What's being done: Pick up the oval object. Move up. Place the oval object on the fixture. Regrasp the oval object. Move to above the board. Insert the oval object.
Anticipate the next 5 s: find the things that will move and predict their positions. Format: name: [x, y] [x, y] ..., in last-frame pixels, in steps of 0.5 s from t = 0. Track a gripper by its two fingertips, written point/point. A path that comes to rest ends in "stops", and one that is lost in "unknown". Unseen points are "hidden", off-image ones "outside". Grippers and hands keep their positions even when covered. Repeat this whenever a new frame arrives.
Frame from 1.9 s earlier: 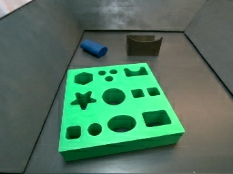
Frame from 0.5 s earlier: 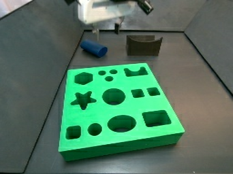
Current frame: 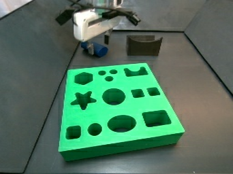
blue oval peg: [94, 48] [94, 48] [95, 47] [94, 46] [94, 40] [93, 28] [91, 13] [93, 2] [104, 0] [117, 0] [128, 0]
gripper: [107, 45]/[93, 53] [101, 51]/[94, 56] [102, 50]/[96, 54] [101, 50]/[95, 54] [101, 42]/[95, 46] [101, 33]/[95, 37] [100, 18]/[93, 22] [99, 4]/[92, 6] [111, 2]/[102, 4] [124, 2]/[112, 4] [135, 3]/[123, 4]

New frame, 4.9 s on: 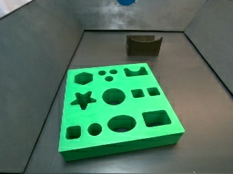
blue oval peg: [126, 0] [134, 0] [140, 1] [145, 2] [145, 14] [144, 24] [144, 33] [144, 40] stops
gripper: [133, 3]/[121, 4] [140, 4]/[129, 5] [148, 4]/[136, 5] [154, 5]/[143, 5] [152, 19]/[141, 19] [150, 36]/[141, 36] [154, 43]/[136, 42] [159, 32]/[137, 32] [163, 14]/[139, 14] [168, 1]/outside [167, 2]/outside

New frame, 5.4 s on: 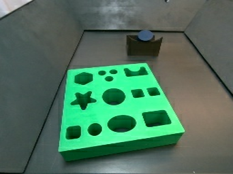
blue oval peg: [144, 40] [144, 40] [144, 40] [144, 40] [144, 40] [144, 40] [144, 40] [144, 39] [144, 31] [144, 15] [142, 2]
gripper: [166, 2]/outside [165, 0]/outside outside outside [160, 1]/[135, 0] [156, 20]/[133, 20] [154, 34]/[132, 35] [154, 39]/[133, 39] [149, 34]/[139, 35] [150, 17]/[140, 17] outside

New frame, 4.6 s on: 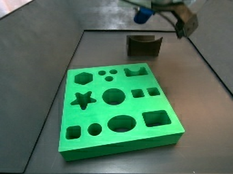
blue oval peg: [145, 12] [141, 0] hidden hidden hidden hidden hidden hidden [115, 36] [116, 57] [117, 84]
gripper: [150, 13]/[140, 13] outside outside outside outside outside outside outside [131, 15]/[106, 15] [131, 52]/[106, 54] [129, 86]/[105, 88]

